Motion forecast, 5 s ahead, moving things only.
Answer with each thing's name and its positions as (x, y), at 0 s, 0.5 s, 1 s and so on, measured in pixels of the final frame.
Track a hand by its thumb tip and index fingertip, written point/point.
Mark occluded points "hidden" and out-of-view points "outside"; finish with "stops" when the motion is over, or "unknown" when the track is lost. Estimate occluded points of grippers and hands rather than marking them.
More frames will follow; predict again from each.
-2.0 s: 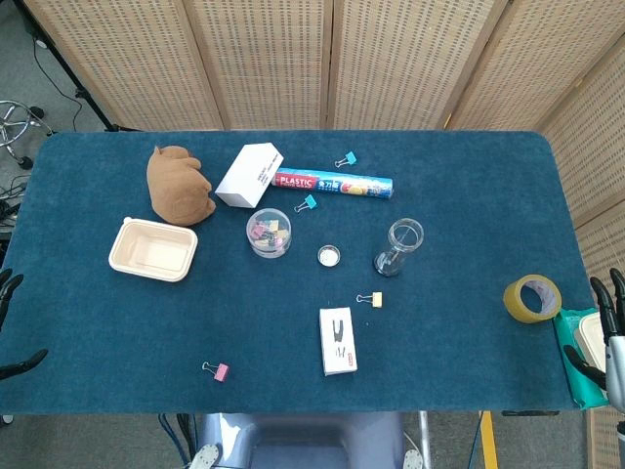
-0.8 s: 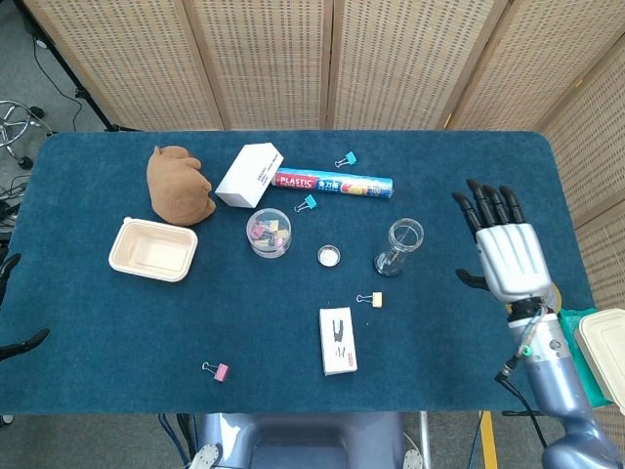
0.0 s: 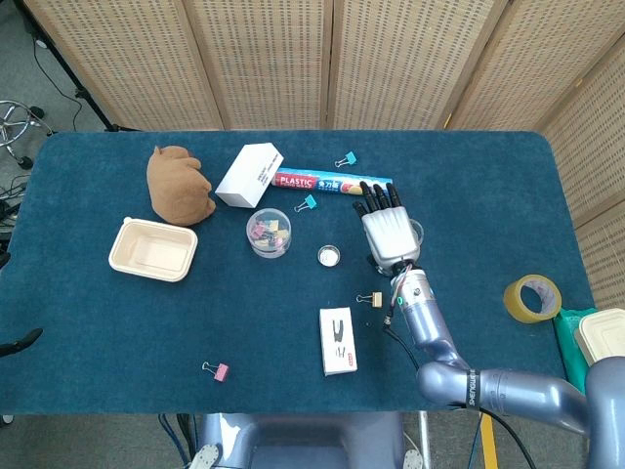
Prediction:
small round metal strainer: (329, 256) (329, 256) (329, 256) (329, 256) (329, 256) (329, 256) (328, 254) (328, 252) (324, 242) (322, 223) (356, 215)
left robot hand: (42, 329)/(10, 254) (41, 330)/(10, 254) (41, 331)/(10, 256) (45, 332)/(18, 256) stops
right robot hand: (369, 258)/(355, 204) (350, 253)/(340, 219) (345, 254)/(337, 226) (336, 258)/(332, 229) (330, 255)/(329, 233) (330, 256)/(331, 237) (327, 253)/(328, 239) (326, 252)/(327, 238) (323, 243)/(324, 227) (321, 224)/(323, 207) (355, 217)/(357, 199)

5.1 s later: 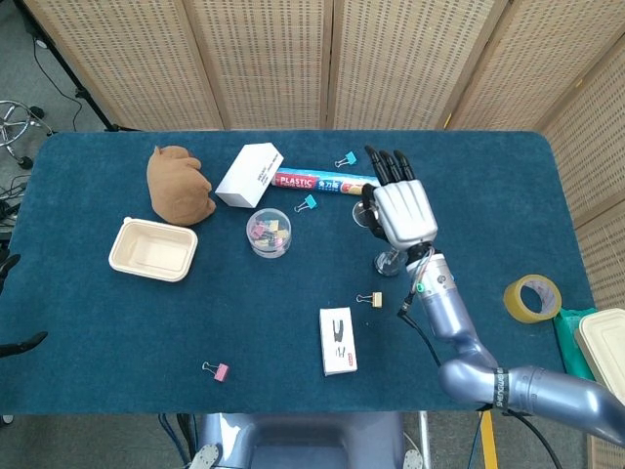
small round metal strainer: (365, 214) (399, 233) (403, 232) stops
right robot hand: (364, 216)/(366, 198) (401, 234)/(400, 215) (404, 233)/(403, 215) (405, 233)/(403, 214) (405, 231)/(401, 211) (402, 229)/(396, 205) (405, 230)/(394, 202) (417, 243)/(406, 219) (418, 252)/(404, 226) (419, 256)/(406, 232) (413, 255)/(402, 233)

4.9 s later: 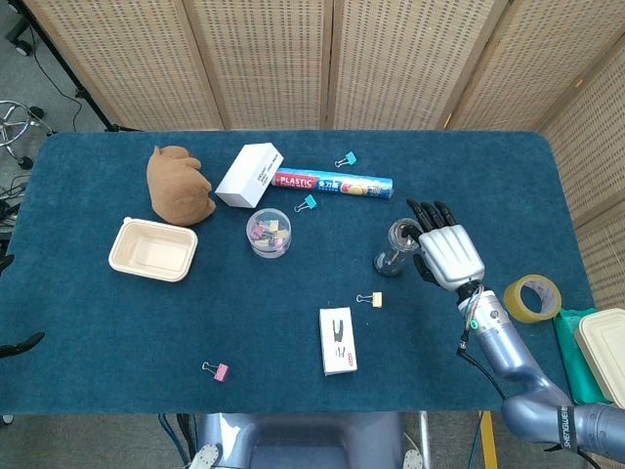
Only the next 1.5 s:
right robot hand: (415, 256)/(403, 234) (407, 253)/(396, 233) (406, 253)/(395, 233) (405, 253)/(391, 230)

